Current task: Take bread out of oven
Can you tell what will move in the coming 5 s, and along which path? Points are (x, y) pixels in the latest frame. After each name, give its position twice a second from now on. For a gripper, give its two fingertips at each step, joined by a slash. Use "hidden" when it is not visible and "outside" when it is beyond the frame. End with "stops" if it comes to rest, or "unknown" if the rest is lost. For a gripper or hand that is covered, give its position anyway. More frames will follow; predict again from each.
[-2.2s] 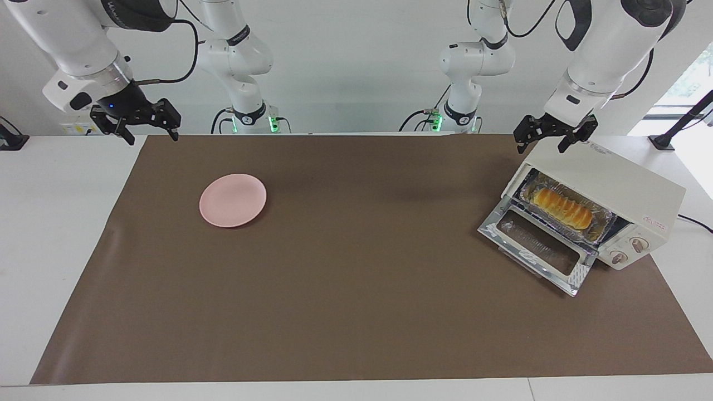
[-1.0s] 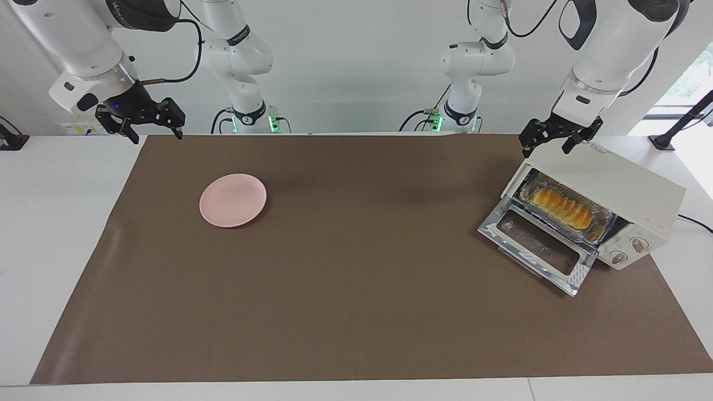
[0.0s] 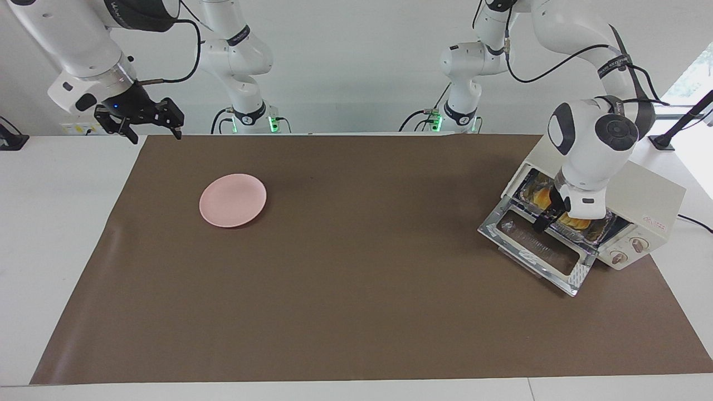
foil tray: (563, 208) (563, 208) (561, 212) (545, 235) (437, 230) (365, 221) (354, 221) stops
golden bread loaf: (563, 208) (563, 208) (560, 212) (541, 234) (432, 232) (363, 222) (356, 224) stops
robot's left gripper: (541, 231)/(561, 211) (535, 232)/(551, 211) (534, 229)/(542, 220) (514, 233)/(514, 233) (398, 216)/(399, 216) (339, 212)/(340, 212) (332, 212)/(340, 212) (353, 211)/(385, 208) (496, 185)/(534, 181) (517, 142)/(555, 138) (521, 140)/(557, 137)
robot's right gripper: (137, 140)/(178, 136) (137, 140)/(178, 136) (137, 140)/(177, 136) (136, 140)/(176, 136) (136, 143)/(176, 139) (137, 152)/(177, 149) (162, 170)/(200, 169) (176, 187)/(212, 187) (239, 215)/(272, 221) (298, 215)/(328, 225) (315, 220)/(342, 230)

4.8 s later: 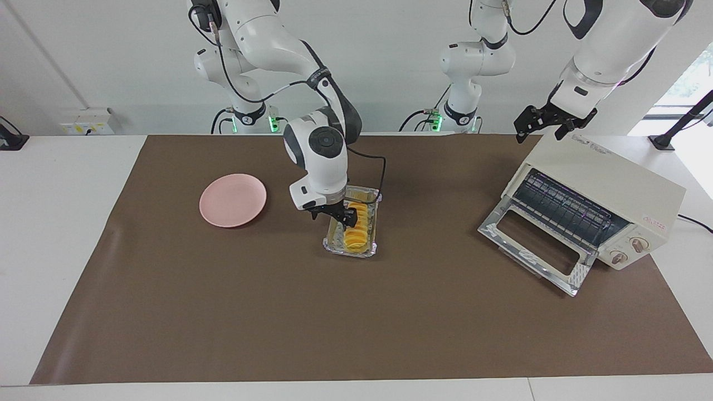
foil tray: (353, 222) (353, 222) (353, 224) (320, 233) (242, 253) (226, 274) (224, 280) stops
golden bread loaf: (356, 225) (356, 225) (356, 226) (322, 236) (249, 257) (233, 277) (231, 284) stops
robot's right gripper: (316, 218)/(344, 229) (318, 223)/(339, 230) (332, 228)/(333, 228) (298, 234)/(298, 234) (216, 261)/(216, 261) (203, 284)/(203, 284) (201, 291)/(202, 291) (187, 286)/(211, 284) (182, 280)/(217, 276) (207, 282)/(243, 280) (208, 285)/(243, 284)

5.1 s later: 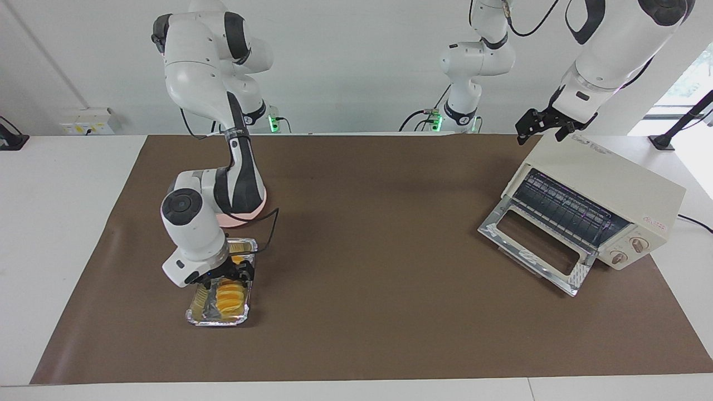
golden bread loaf: (231, 285) (229, 285) (225, 283) (220, 276) (216, 234) (226, 204) (236, 199) stops
robot's right gripper: (210, 287)/(244, 285) (219, 289)/(238, 288) (221, 287)/(226, 287) (216, 279)/(221, 279) (213, 239)/(218, 239) (225, 205)/(230, 205) (236, 205)/(240, 205) (239, 207)/(245, 207) (227, 204)/(254, 204) (201, 192)/(235, 191) (158, 159)/(197, 156)

